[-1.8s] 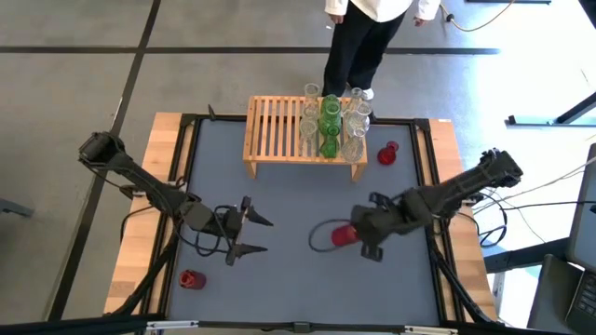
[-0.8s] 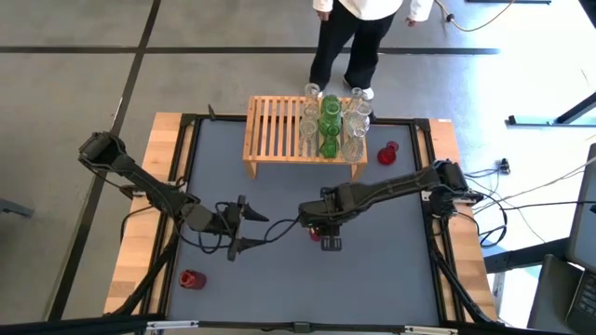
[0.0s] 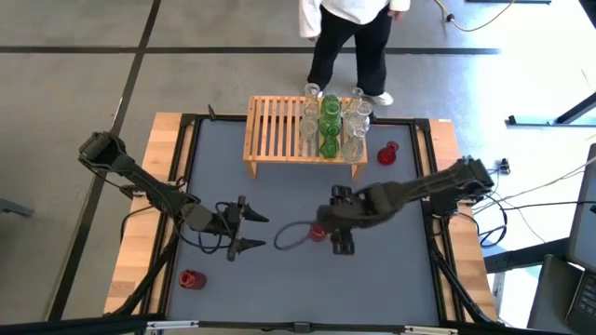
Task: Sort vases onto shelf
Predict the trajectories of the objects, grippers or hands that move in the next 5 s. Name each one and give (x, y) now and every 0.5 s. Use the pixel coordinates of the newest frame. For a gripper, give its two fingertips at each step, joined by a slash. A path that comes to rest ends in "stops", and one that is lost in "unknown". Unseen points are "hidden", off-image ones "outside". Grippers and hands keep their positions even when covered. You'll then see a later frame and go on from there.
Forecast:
red bottle-shaped vase: (319, 231) (319, 230) (319, 230) (319, 230) (319, 231) (301, 209) (278, 181) (273, 145) (284, 119) (291, 104) (291, 105)
robot's left gripper: (269, 222)/(266, 243) (277, 216)/(278, 236) (313, 217)/(319, 237) (323, 218)/(327, 235) (325, 222)/(326, 229) (312, 221)/(313, 229) (284, 179)/(285, 188) (276, 133)/(277, 141) (286, 102)/(288, 109) (295, 89)/(297, 96) (293, 89)/(295, 96)
robot's right gripper: (329, 233)/(329, 216) (337, 235)/(339, 217) (349, 242)/(351, 224) (351, 246)/(353, 228) (351, 246)/(353, 228) (349, 239)/(353, 222) (346, 243)/(350, 226) (342, 253)/(344, 236) (340, 247)/(344, 230) stops

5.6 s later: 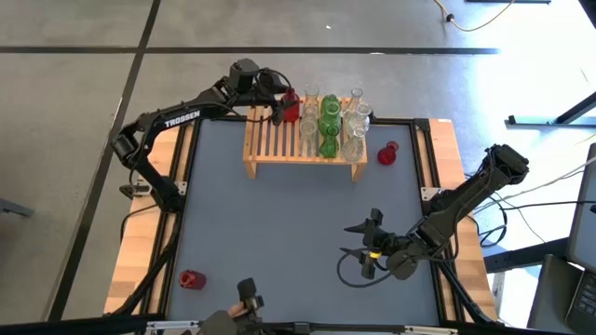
robot's left gripper: (294, 90)/(298, 101) (289, 80)/(294, 92) (285, 108)/(288, 121) (275, 169)/(276, 184) (259, 218)/(260, 234) (259, 239)/(258, 255) stops
robot's right gripper: (341, 247)/(345, 230) (341, 247)/(345, 230) (341, 247)/(345, 230) (343, 250)/(346, 232) (345, 253)/(347, 236) (370, 205)/(379, 194) (385, 166)/(399, 160) (389, 154)/(403, 148) stops

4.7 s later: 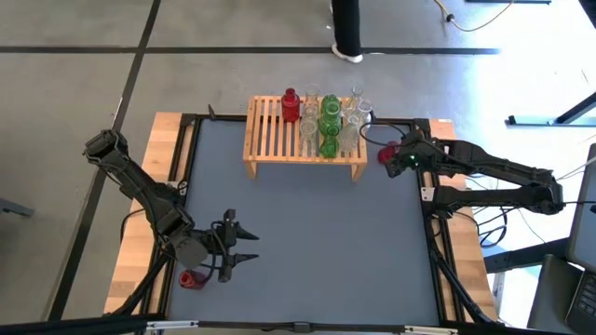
robot's right gripper: (391, 156)/(405, 150) (392, 154)/(407, 147) (389, 153)/(402, 149) (388, 149)/(400, 146) (394, 147)/(407, 145) (391, 144)/(404, 142) (389, 146)/(401, 145) stops

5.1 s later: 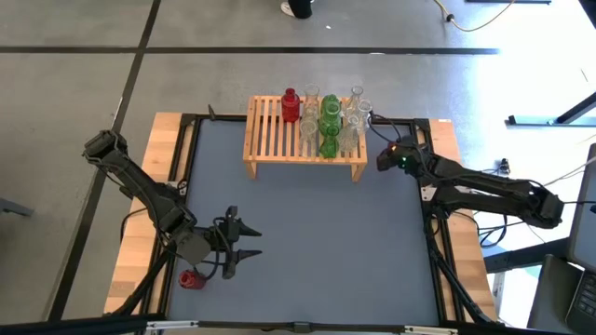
red round vase with flared neck: (387, 154) (394, 153) (388, 163) (379, 180) (369, 197) (350, 218) (329, 231) (321, 235) stops
robot's left gripper: (262, 237)/(262, 252) (262, 238)/(262, 253) (262, 238)/(262, 253) (262, 238)/(261, 254) (262, 238)/(261, 254) (262, 238)/(262, 253) (265, 232)/(267, 247) (280, 230)/(282, 244) (284, 231)/(287, 245) (286, 234)/(288, 250) (292, 225)/(295, 250)
robot's right gripper: (387, 149)/(395, 147) (393, 146)/(401, 144) (388, 155)/(395, 153) (379, 173)/(385, 169) (370, 189)/(374, 184) (351, 215)/(354, 207) (324, 232)/(327, 222) (315, 234)/(318, 224) (315, 235)/(318, 226) (314, 239)/(318, 227) (323, 242)/(325, 224)

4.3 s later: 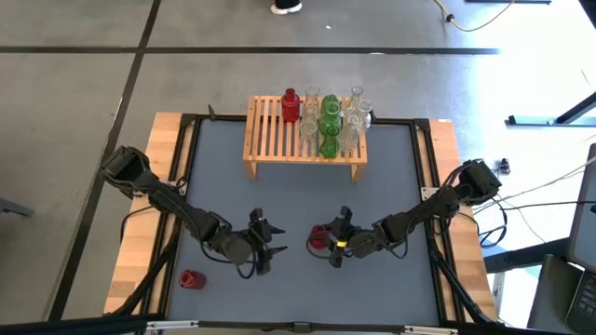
red round vase with flared neck: (319, 237) (319, 238) (319, 239) (319, 239) (319, 239) (319, 239) (318, 240) (318, 241) (302, 232) (283, 205) (276, 171)
robot's left gripper: (285, 233)/(288, 247) (287, 230)/(290, 253) (298, 221)/(301, 246) (310, 220)/(313, 244) (316, 227)/(317, 251) (324, 226)/(326, 247) (324, 231)/(326, 242) (324, 234)/(325, 246) (308, 227)/(309, 240) (285, 200)/(287, 214) (280, 153)/(285, 165)
robot's right gripper: (314, 237)/(317, 228) (315, 243)/(318, 227) (334, 232)/(335, 212) stops

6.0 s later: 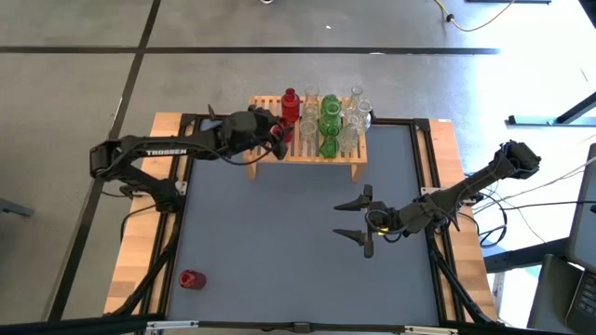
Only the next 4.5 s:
robot's left gripper: (286, 119)/(293, 127) (290, 115)/(297, 123) (289, 115)/(299, 126) (283, 111)/(293, 126) (269, 164)/(270, 182) (264, 214)/(262, 234) (242, 251)/(245, 271) (186, 275)/(198, 292) (179, 275)/(190, 292) (180, 272)/(190, 288)

